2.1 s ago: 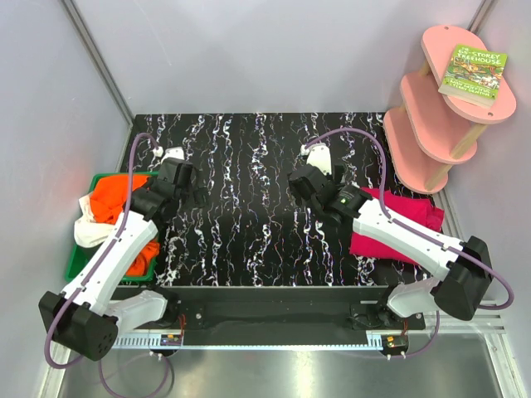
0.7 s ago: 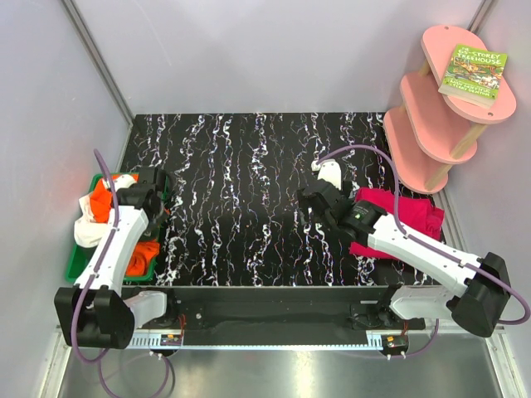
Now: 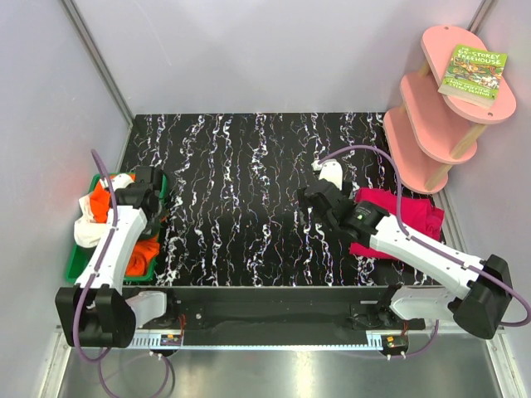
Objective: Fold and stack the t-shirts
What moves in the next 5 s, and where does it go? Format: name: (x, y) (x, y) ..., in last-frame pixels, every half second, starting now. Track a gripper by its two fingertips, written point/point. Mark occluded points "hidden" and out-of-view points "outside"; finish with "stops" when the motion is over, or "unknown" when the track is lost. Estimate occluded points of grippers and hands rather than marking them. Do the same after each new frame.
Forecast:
orange t-shirt: (124, 201) (124, 201) (125, 200) (129, 199) (142, 195) (247, 200) (255, 215) (251, 214) (248, 212) (248, 212) (251, 209)
robot's left gripper: (133, 236)/(153, 220) (138, 233)/(153, 221) (131, 225)/(153, 207) (135, 219)/(152, 207) (169, 186)/(169, 186) (250, 171)/(250, 171) (230, 192)/(260, 190) (211, 212)/(241, 207) (180, 216)/(209, 204) (175, 227)/(204, 215) (173, 232)/(202, 220)
robot's right gripper: (306, 209)/(335, 205) (306, 209)/(335, 205) (305, 211)/(334, 207) (306, 210)/(334, 206) (305, 214)/(334, 209) (302, 196)/(332, 193) (308, 198)/(339, 196) (293, 210)/(310, 205) (249, 238)/(262, 230) (242, 240)/(255, 233) (258, 222)/(258, 222)

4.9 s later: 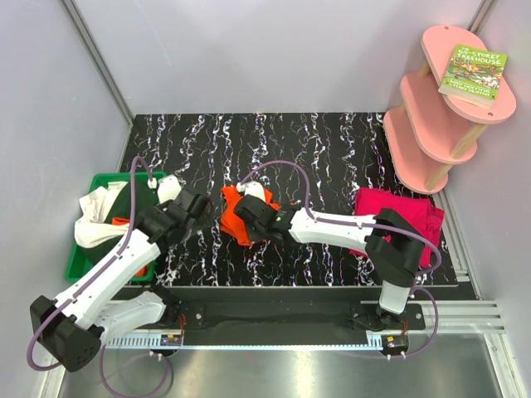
orange t-shirt: (248, 211) (267, 195) (261, 195) (241, 212) (248, 222) (253, 218) stops
robot's left gripper: (172, 232)/(201, 220) (184, 230)/(212, 219) (193, 229)/(220, 219) (188, 231)/(215, 220) (185, 235)/(212, 223) (189, 236)/(216, 225) (195, 234)/(223, 225) (199, 233)/(226, 225) stops
robot's right gripper: (253, 232)/(253, 232) (276, 127)/(276, 127) (267, 125)/(267, 125) (241, 155)/(241, 155) (276, 167)/(287, 163) (294, 195)/(312, 191) (321, 206)/(332, 207) (318, 215)/(326, 216) (322, 220)/(331, 222) (320, 217)/(325, 218) (321, 215)/(321, 215)

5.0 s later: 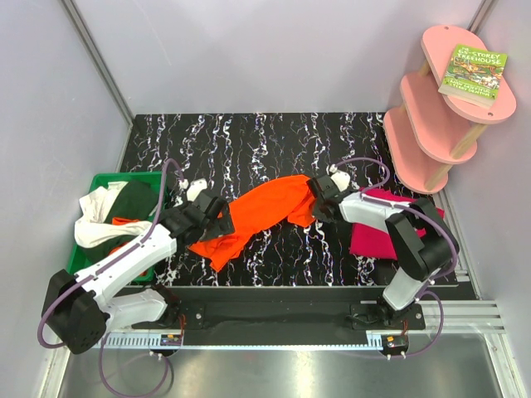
robot's left gripper: (201, 234)/(229, 227) (204, 237)/(231, 230) (204, 237)/(231, 230) (207, 235)/(235, 229) (210, 232)/(238, 227) (210, 233)/(238, 227) (211, 233)/(238, 227) (214, 234)/(241, 228) stops
robot's right gripper: (321, 215)/(321, 215) (318, 217)/(335, 221) (320, 208)/(333, 211) (322, 208)/(338, 213) (320, 198)/(335, 202) (329, 209)/(330, 209) (327, 206)/(339, 211) (331, 221)/(341, 225) (327, 220)/(340, 224) (324, 218)/(335, 221) (327, 218)/(327, 218)

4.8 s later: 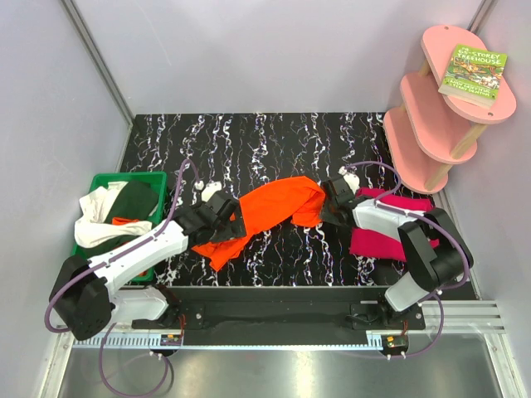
orange t-shirt: (259, 217) (260, 218) (266, 212) (273, 205) (273, 203) (273, 204) (273, 205) (273, 206) (274, 205) (274, 202) (275, 199)
robot's left gripper: (214, 237)/(241, 231) (214, 238)/(242, 232) (213, 246)/(237, 239) (220, 256)/(236, 252) (224, 260)/(241, 258) (214, 252)/(233, 248) (208, 259)/(220, 257) (209, 260)/(219, 258) (215, 256)/(215, 256) (181, 158)/(181, 158) (134, 158)/(134, 158)
robot's right gripper: (323, 216)/(331, 218) (328, 219)/(328, 219) (329, 171)/(329, 171) (332, 157)/(332, 157) (333, 150)/(333, 150) (334, 152)/(334, 152) (334, 155)/(334, 155) (334, 157)/(334, 157) (334, 160)/(334, 160) (370, 86)/(370, 86) (399, 83)/(399, 83)

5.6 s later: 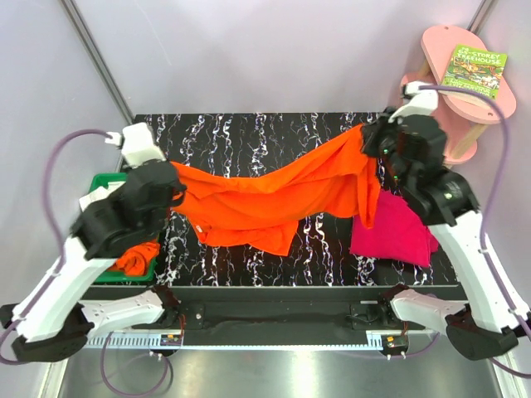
orange t-shirt: (275, 195) (272, 205) (271, 208) (270, 201) stops
robot's left gripper: (170, 165)/(170, 165) (196, 180)/(196, 180) (198, 182)/(198, 182) (200, 165)/(200, 165) (195, 165)/(214, 157) (201, 178)/(213, 172) (203, 178)/(211, 174) (205, 182)/(206, 181) (203, 174)/(203, 174) (192, 171)/(204, 164) (187, 183)/(197, 177)
robot's right gripper: (365, 126)/(365, 126) (351, 148)/(351, 148) (343, 150)/(343, 150) (339, 135)/(339, 135) (333, 129)/(335, 130) (335, 145)/(335, 145) (335, 148)/(335, 148) (335, 148)/(335, 148) (341, 146)/(345, 148) stops

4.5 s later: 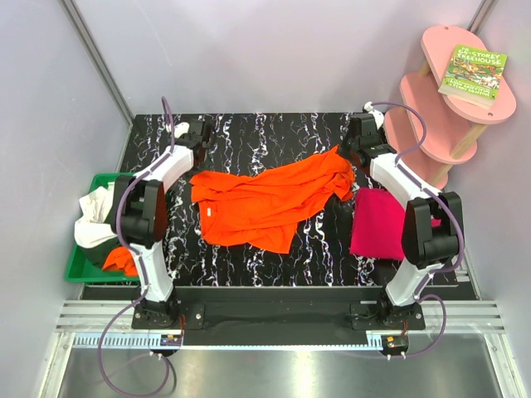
robot's left gripper: (191, 174)/(202, 168) (187, 184)/(197, 178) (189, 185)/(196, 181) (192, 182)/(192, 182) (193, 168)/(193, 168) (196, 169)/(196, 169) (197, 170)/(197, 170) (197, 170)/(197, 170) (198, 173)/(198, 173) stops
robot's right gripper: (340, 149)/(343, 150) (339, 150)/(343, 152) (339, 150)/(343, 152) (339, 150)/(343, 152) (338, 152)/(344, 154) (341, 162)/(346, 165) (340, 166)/(346, 169) (342, 172)/(342, 172) (337, 167)/(349, 173) (340, 169)/(348, 173) (344, 174)/(344, 174)

